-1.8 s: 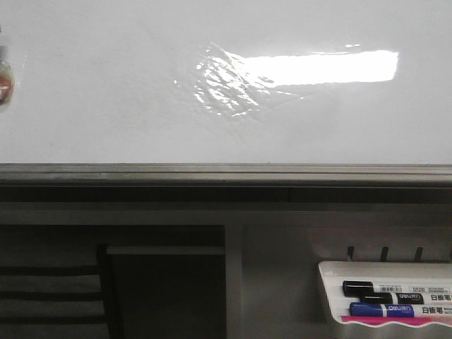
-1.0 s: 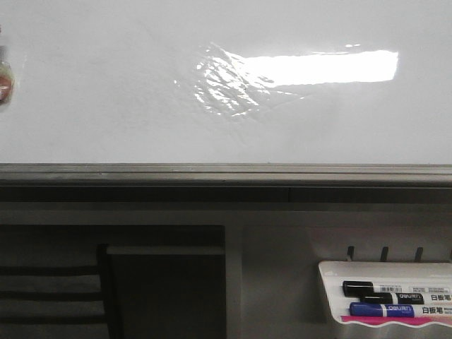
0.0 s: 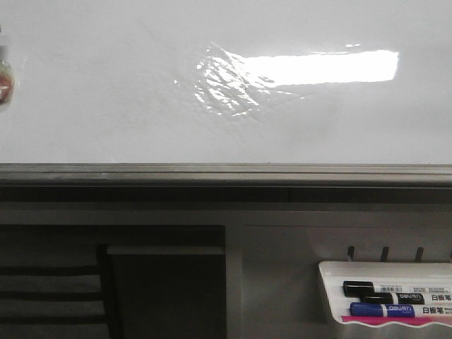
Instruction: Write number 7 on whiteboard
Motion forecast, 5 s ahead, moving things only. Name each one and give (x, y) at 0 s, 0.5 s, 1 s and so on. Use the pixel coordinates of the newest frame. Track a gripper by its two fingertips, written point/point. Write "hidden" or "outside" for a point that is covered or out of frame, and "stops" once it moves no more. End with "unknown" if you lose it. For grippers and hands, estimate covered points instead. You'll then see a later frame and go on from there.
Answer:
black marker with taped red magnet: (2, 81) (2, 81) (2, 81) (2, 81) (2, 81) (2, 81) (2, 81) (2, 81) (45, 70) (88, 58) (131, 58)
left gripper: outside outside outside outside outside outside outside (8, 109)/(7, 73) (39, 106)/(34, 66) (69, 103)/(60, 58) (103, 111)/(94, 59)

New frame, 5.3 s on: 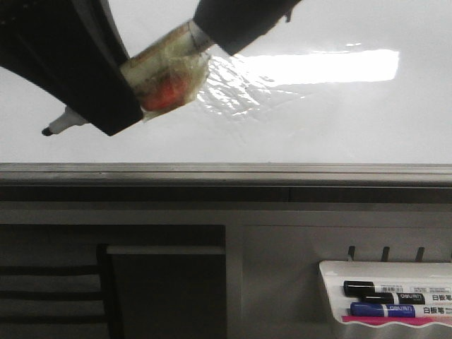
black marker with taped red magnet: (155, 69) (157, 69) (157, 69) (163, 66) (204, 51) (318, 12) (305, 20) (288, 37) (328, 41) (304, 101) (312, 25)
left gripper: (127, 125)/(121, 67) (129, 124)/(124, 66) (129, 122)/(125, 65) (123, 113)/(125, 67) (119, 106)/(126, 68) outside outside outside outside outside outside
right gripper: (213, 38)/(237, 25) (177, 51)/(205, 39) (186, 66)/(201, 46) (190, 62)/(203, 43) (228, 44)/(241, 31) (340, 5)/(357, 4) (316, 17)/(338, 20) (288, 34)/(312, 37) (330, 38)/(353, 41) (308, 95)/(331, 96) (316, 23)/(339, 24)

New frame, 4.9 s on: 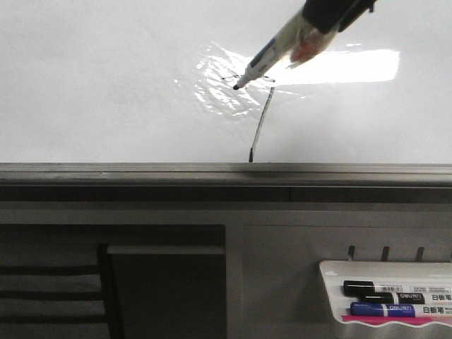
black marker with taped red magnet: (305, 32) (339, 0) (343, 0) (306, 5) (205, 16) (105, 27) (28, 60) (22, 53) (18, 62) stops
left gripper: outside outside outside (294, 35)/(283, 6) (194, 51)/(186, 21) (93, 67)/(89, 36) (18, 107)/(22, 61) (21, 97)/(26, 53) (26, 99)/(30, 51) (17, 86)/(6, 25) outside

